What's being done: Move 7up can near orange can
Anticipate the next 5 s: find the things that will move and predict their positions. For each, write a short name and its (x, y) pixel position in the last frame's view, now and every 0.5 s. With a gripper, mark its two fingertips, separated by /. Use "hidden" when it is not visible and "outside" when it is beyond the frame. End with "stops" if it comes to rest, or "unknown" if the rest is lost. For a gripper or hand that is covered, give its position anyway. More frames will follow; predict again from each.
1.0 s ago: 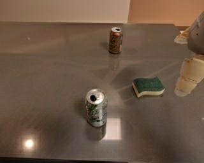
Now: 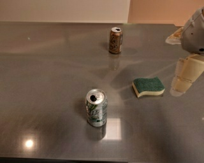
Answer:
green and silver 7up can: (97, 108) (97, 108) (97, 108) (97, 108) (97, 108) (97, 108) (97, 108) (97, 105) (102, 98) (111, 74) (117, 60)
robot gripper: (166, 41)/(174, 95) (147, 50)/(162, 104) (131, 61)/(150, 117) (116, 71)/(138, 128) (103, 74)/(126, 132) (93, 78)/(115, 134) (91, 84)/(107, 130) (92, 89)/(104, 115) (97, 84)/(106, 103) (109, 60)/(114, 78) (117, 48)/(119, 64)

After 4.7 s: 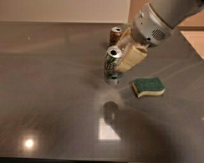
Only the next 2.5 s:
green and silver 7up can: (114, 66) (119, 58) (125, 50) (129, 44) (133, 43) (134, 44)
robot gripper: (113, 52)/(116, 70) (119, 46)/(121, 60) (125, 39)/(125, 51) (130, 35)/(129, 45) (134, 34)/(132, 44) (135, 36)/(134, 45)

